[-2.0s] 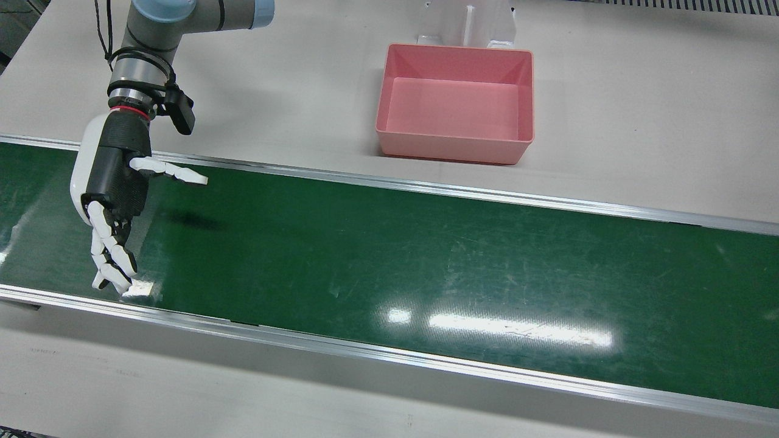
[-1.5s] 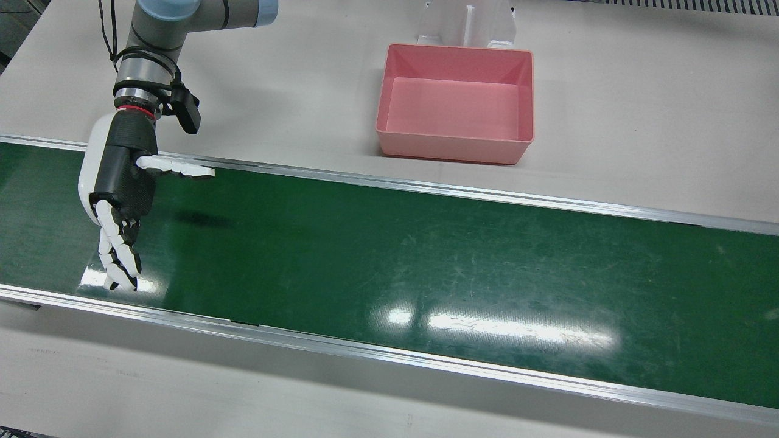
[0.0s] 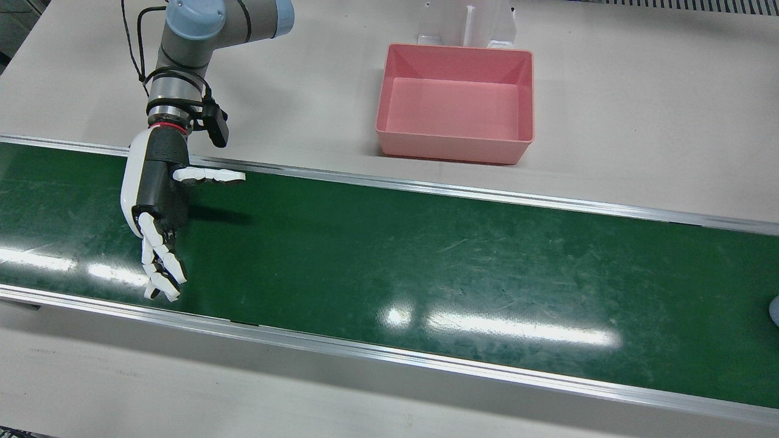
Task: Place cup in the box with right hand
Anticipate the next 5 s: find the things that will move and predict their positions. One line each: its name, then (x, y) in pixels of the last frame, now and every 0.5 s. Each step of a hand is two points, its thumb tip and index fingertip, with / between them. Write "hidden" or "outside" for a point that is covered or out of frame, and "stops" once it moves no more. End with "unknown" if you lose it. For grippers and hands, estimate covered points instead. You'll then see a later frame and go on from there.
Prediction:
light blue plastic cup: (777, 310) (760, 294) (707, 284) (650, 276) (590, 267) (532, 259) (475, 252) (414, 244) (357, 236) (302, 229) (249, 222)
five-fingered robot hand: (245, 176)/(184, 281) (252, 182)/(195, 279) (262, 177)/(205, 273) (262, 177)/(205, 271) (262, 178)/(206, 273) (263, 177)/(208, 274) (264, 178)/(210, 274) (265, 182)/(212, 276) (267, 184)/(215, 275) stops

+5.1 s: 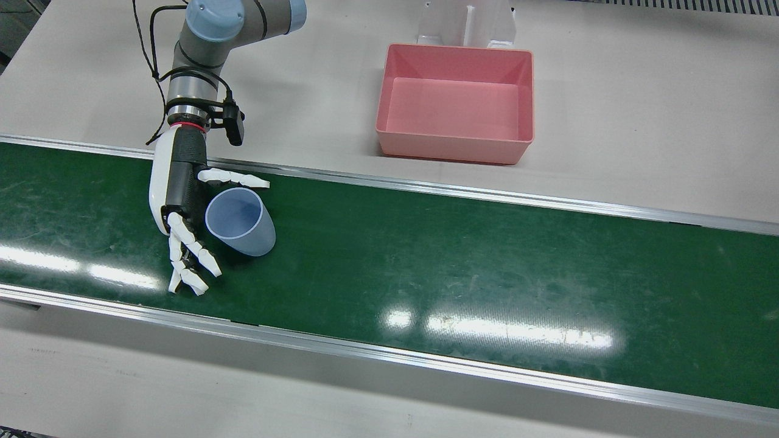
light blue plastic cup: (241, 221) (226, 194) (211, 167) (229, 131) (336, 72) (415, 40) (431, 69) (446, 97) (460, 104) (474, 94) (486, 85)
five-fingered robot hand: (269, 185)/(219, 275) (257, 164)/(220, 244) (246, 144)/(220, 212) (265, 112)/(252, 172) (363, 52)/(367, 109) (433, 9)/(450, 66) (434, 6)/(461, 70) (435, 3)/(472, 75) (359, 22)/(375, 113) (225, 58)/(198, 176) (106, 90)/(40, 232)

